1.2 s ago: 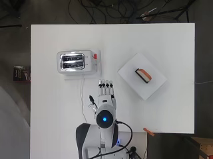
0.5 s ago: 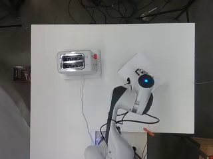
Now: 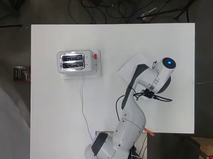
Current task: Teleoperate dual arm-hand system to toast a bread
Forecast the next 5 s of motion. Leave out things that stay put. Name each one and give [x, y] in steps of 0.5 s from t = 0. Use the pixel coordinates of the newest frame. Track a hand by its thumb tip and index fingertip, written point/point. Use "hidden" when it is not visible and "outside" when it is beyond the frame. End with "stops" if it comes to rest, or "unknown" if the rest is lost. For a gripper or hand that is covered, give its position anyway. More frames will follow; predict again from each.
slice of bread with brown crust: hidden hidden [134, 69] [100, 56] [86, 57] [73, 57] [70, 58] hidden [71, 59] stops
five-fingered robot hand: [144, 78]/[151, 69] [142, 77]/[147, 71] [134, 72]/[138, 67] [101, 61]/[103, 54] [88, 61]/[89, 54] [74, 61]/[75, 54] [72, 62]/[72, 55] [73, 62]/[70, 46] [93, 57]/[97, 44] [95, 59]/[98, 48] [96, 61]/[100, 51]

